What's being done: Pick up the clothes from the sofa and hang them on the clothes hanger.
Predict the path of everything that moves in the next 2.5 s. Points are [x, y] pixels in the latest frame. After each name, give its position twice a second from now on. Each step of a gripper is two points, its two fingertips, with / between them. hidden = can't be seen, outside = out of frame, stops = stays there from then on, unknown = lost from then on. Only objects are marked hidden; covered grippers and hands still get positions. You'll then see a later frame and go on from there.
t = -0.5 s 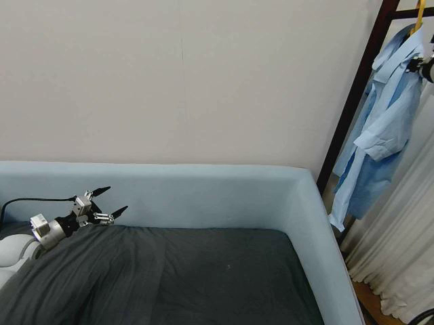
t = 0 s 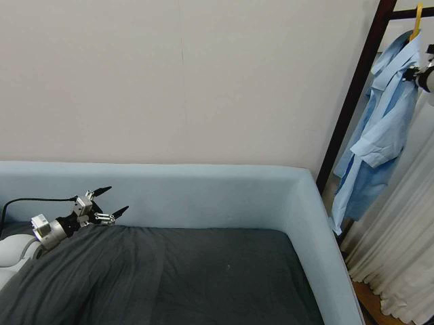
light blue shirt: [376, 132] [372, 134] [367, 133] [364, 130] [368, 129] [370, 129]
yellow clothes hanger: [402, 52] [398, 56] [395, 57] [393, 58] [396, 58] [398, 58]
robot's left gripper: [111, 188]/[127, 205] [111, 188]/[127, 205] [119, 178]/[137, 191] [145, 181]/[167, 191] [154, 205]/[178, 214] [136, 235]/[166, 235]
robot's right gripper: [411, 72]/[408, 72] [409, 77]/[392, 75] [420, 78]/[379, 81] [371, 80]/[332, 87] [326, 150]/[299, 151] [323, 204]/[294, 208]

